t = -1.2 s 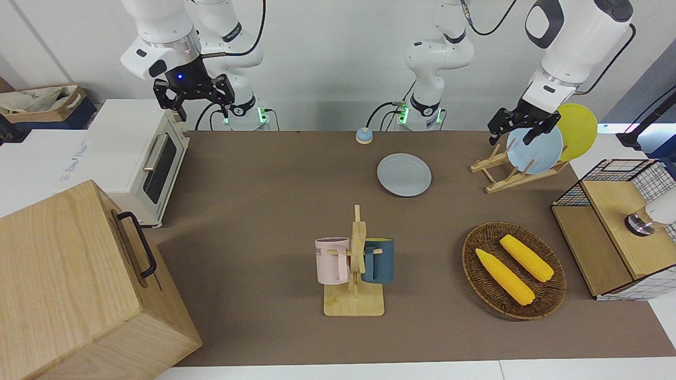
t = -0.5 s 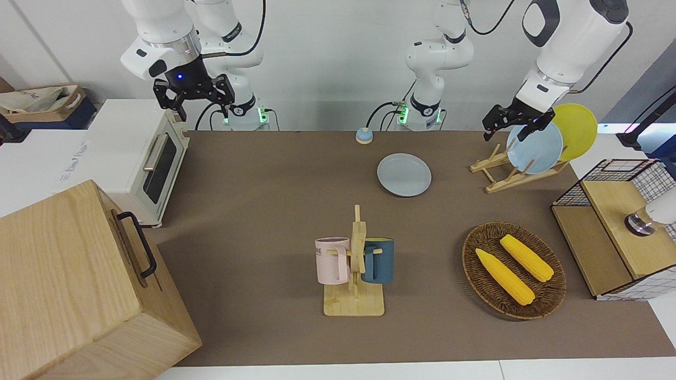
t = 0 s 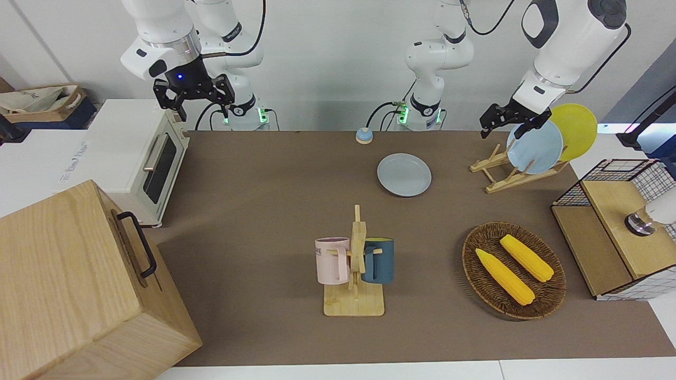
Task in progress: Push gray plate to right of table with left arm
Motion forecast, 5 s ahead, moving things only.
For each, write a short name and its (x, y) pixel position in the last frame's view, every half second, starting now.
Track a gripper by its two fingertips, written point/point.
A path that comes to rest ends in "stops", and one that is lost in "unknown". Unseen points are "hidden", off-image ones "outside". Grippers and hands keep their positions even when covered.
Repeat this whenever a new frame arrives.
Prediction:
gray plate: (404, 174) (404, 174) (404, 174) (404, 174) (403, 176) (402, 178) (402, 180) (385, 184) (362, 186) (317, 188) (288, 188)
robot's left gripper: (483, 136)/(514, 137) (477, 138)/(507, 138) (461, 154)/(490, 155) (442, 172)/(468, 172) (422, 177)/(447, 179) (425, 181)/(440, 182) (427, 182)/(429, 182) (411, 184)/(411, 184) (384, 186)/(384, 186) (343, 186)/(344, 186) (312, 185)/(313, 185)

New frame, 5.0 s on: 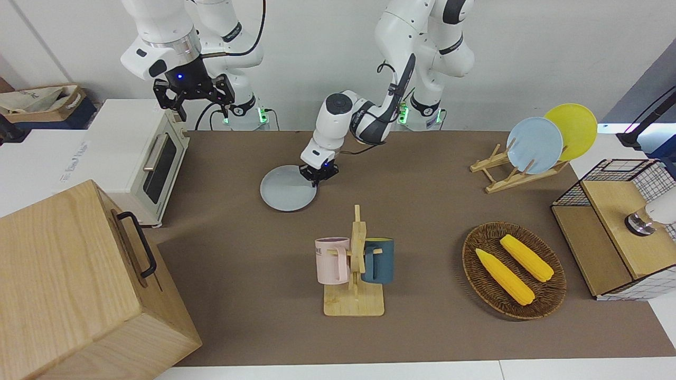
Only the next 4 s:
gray plate: (288, 188) (282, 188) (276, 187) stops
robot's left gripper: (312, 185)/(313, 185) (297, 184)/(298, 184) (290, 186)/(305, 186) (301, 193)/(327, 192) (333, 189)/(359, 189) (378, 181)/(405, 180) (418, 168)/(447, 167) (452, 153)/(484, 153) (474, 148)/(506, 149)

